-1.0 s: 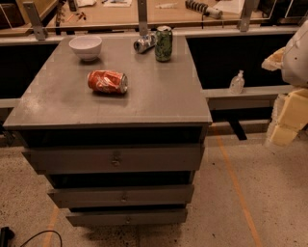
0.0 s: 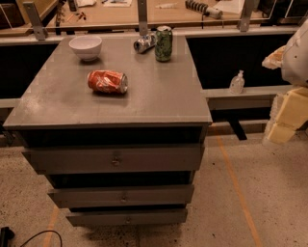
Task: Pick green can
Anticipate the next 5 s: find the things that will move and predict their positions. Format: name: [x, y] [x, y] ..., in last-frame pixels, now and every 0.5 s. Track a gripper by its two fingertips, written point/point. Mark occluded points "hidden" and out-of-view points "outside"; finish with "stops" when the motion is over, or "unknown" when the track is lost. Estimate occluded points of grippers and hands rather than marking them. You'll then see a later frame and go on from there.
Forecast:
green can: [164, 44] [164, 44] [164, 44] [164, 44] [164, 44] [164, 44] [164, 44] [164, 44] [164, 43] [162, 41] [160, 38]
robot gripper: [269, 144]/[263, 64] [233, 130]/[243, 65] [194, 106]/[217, 62] [175, 90]/[205, 56] [174, 87]/[205, 53] [170, 71]/[200, 47] [167, 58]/[194, 42] [158, 52]/[179, 40] [152, 49]/[162, 40] [152, 45]/[159, 37] [151, 41]/[156, 34]

